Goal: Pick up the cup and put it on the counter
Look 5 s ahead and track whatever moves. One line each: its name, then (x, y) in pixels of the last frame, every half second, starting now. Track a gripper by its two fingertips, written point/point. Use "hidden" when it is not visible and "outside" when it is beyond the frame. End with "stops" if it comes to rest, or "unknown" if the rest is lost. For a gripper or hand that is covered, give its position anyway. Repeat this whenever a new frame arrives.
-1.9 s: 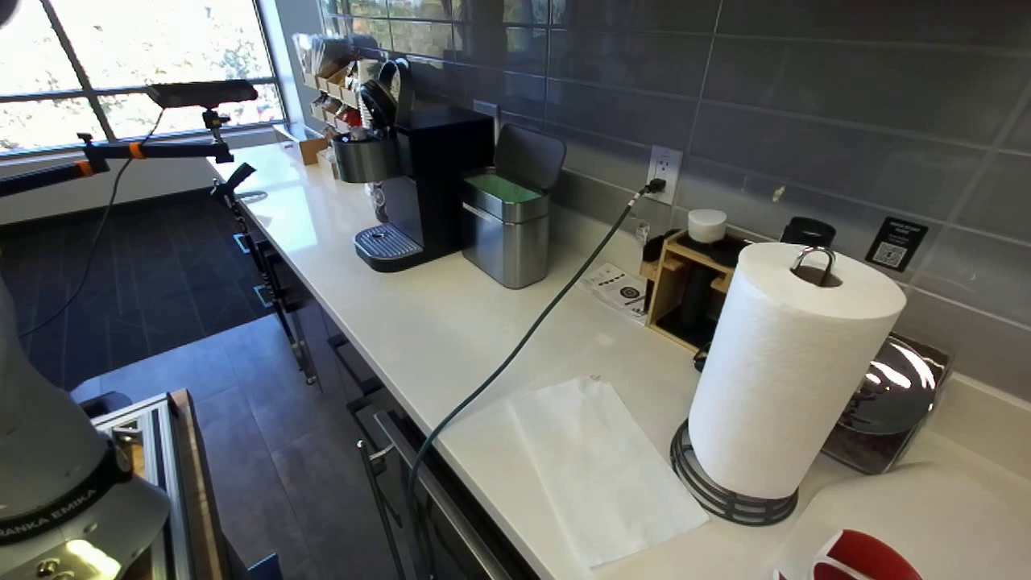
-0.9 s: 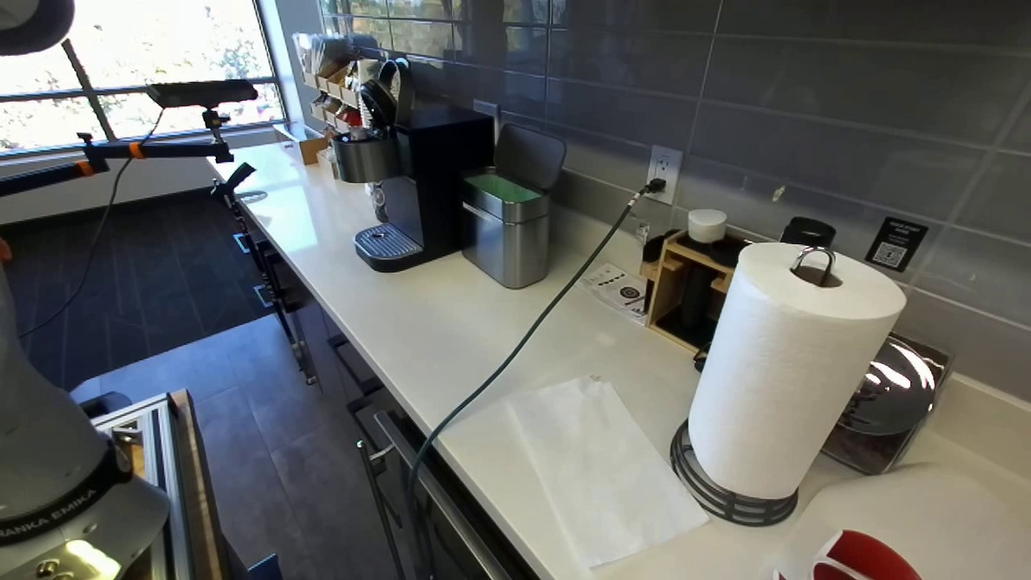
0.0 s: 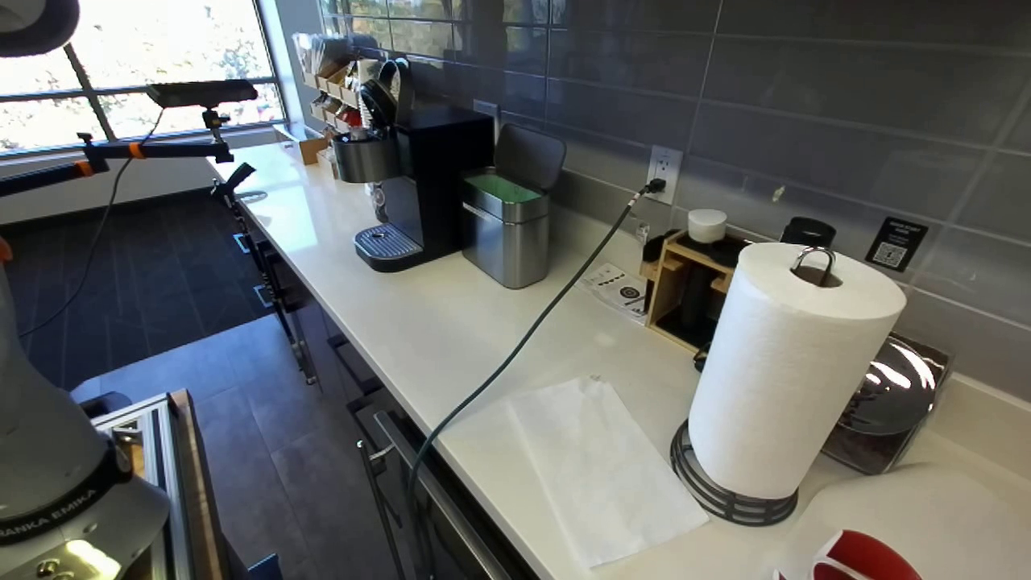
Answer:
patterned paper cup: hidden hidden hidden hidden hidden (401, 26) (399, 96) (400, 157) (412, 186) (448, 228) (462, 258)
gripper: outside outside outside outside outside outside (427, 61)/(408, 41) (421, 156)/(409, 133) (427, 166)/(416, 142) (467, 222)/(459, 197) (473, 254)/(465, 231)

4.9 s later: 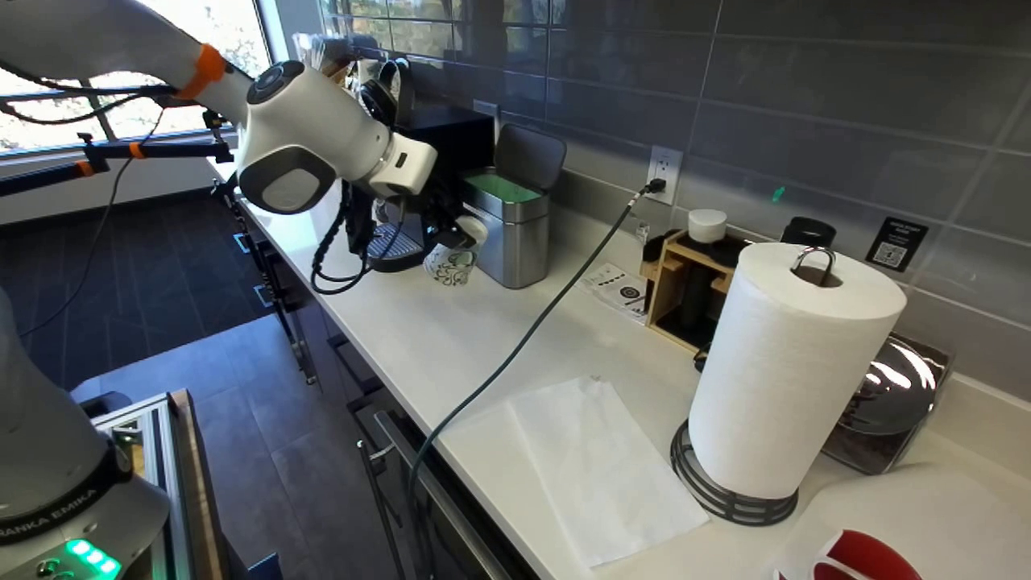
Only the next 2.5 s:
patterned paper cup: (456, 250) (477, 282) (491, 275) (506, 304) (504, 316) (501, 319)
gripper: (471, 243)/(463, 220) (495, 280)/(487, 258) (503, 266)/(495, 244) (514, 290)/(507, 269) (510, 305)/(502, 282) (487, 301)/(477, 273)

